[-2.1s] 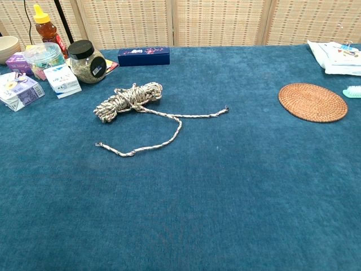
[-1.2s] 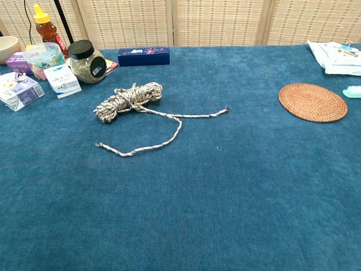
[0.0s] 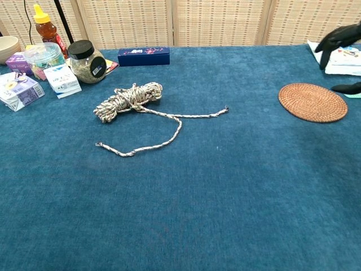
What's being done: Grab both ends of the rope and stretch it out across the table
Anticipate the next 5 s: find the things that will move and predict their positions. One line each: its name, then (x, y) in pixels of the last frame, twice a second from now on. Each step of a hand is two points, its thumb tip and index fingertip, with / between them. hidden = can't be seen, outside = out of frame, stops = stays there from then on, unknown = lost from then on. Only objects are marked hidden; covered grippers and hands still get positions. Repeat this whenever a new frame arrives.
bundled beige speckled rope: (139, 110) (139, 110) (139, 110) (139, 110) (139, 110) (139, 110) (139, 110) (139, 110) (139, 110) (140, 110) (148, 110)
right robot hand: (333, 89)/(322, 68) (283, 95)/(276, 80) (261, 104)/(253, 89) (244, 106)/(238, 97) (231, 113)/(225, 105) (223, 118)/(218, 111) (219, 118)/(216, 113) (218, 117)/(215, 113) (217, 116)/(214, 112) (222, 112)/(220, 109) (238, 108)/(236, 105)

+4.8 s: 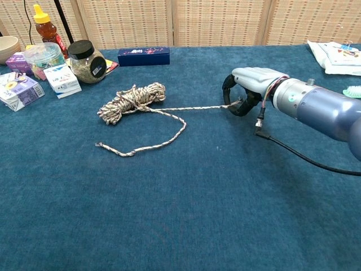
bundled beige speckled rope: (143, 110) (155, 111) (163, 113) (164, 113) (164, 113) (165, 112) (166, 112) (167, 112) stops
left robot hand: outside outside (37, 122)/(57, 118) (75, 134)/(90, 131) (92, 140)/(106, 134) (102, 145)/(116, 134) (106, 149)/(118, 140) (107, 150)/(112, 145) (110, 153)/(115, 147) (112, 153)/(116, 149) (109, 150)/(113, 148)
right robot hand: (230, 108)/(228, 104) (250, 109)/(248, 105) (262, 110)/(260, 106) (261, 111)/(259, 108) (262, 111)/(260, 107) (263, 110)/(262, 107) (265, 111)/(263, 107) (266, 110)/(264, 107) (268, 109)/(266, 105) stops

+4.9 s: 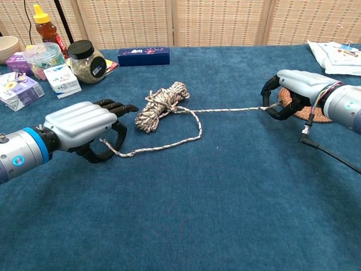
bundled beige speckled rope: (169, 112) (169, 111) (171, 110) (171, 106) (170, 103) (172, 103) (172, 92) (172, 96) (171, 100) (171, 101) (169, 102)
left robot hand: (112, 152)/(115, 150) (100, 143)/(103, 141) (76, 129)/(79, 127) (31, 113)/(35, 109) (2, 108)/(5, 104) outside outside outside outside outside (26, 53)/(29, 49)
right robot hand: (268, 109)/(266, 106) (272, 104)/(270, 101) (280, 97)/(278, 94) (297, 88)/(295, 85) (318, 81)/(315, 78) (342, 75)/(339, 71) (360, 69)/(360, 65) outside outside (360, 70)/(358, 66) (342, 69)/(338, 65)

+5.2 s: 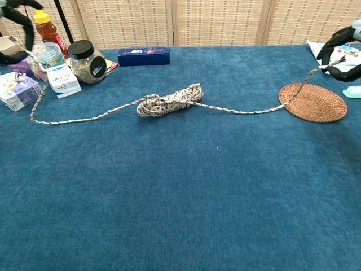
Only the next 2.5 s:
bundled beige speckled rope: (168, 101) (167, 103) (166, 108) (171, 109) stops
left robot hand: (26, 53)/(29, 49) (70, 73)/(81, 58) (58, 94)/(83, 29) (25, 90)/(49, 21) outside outside
right robot hand: (329, 68)/(325, 65) (306, 75)/(298, 63) (317, 85)/(305, 33) (337, 75)/(327, 21) outside outside

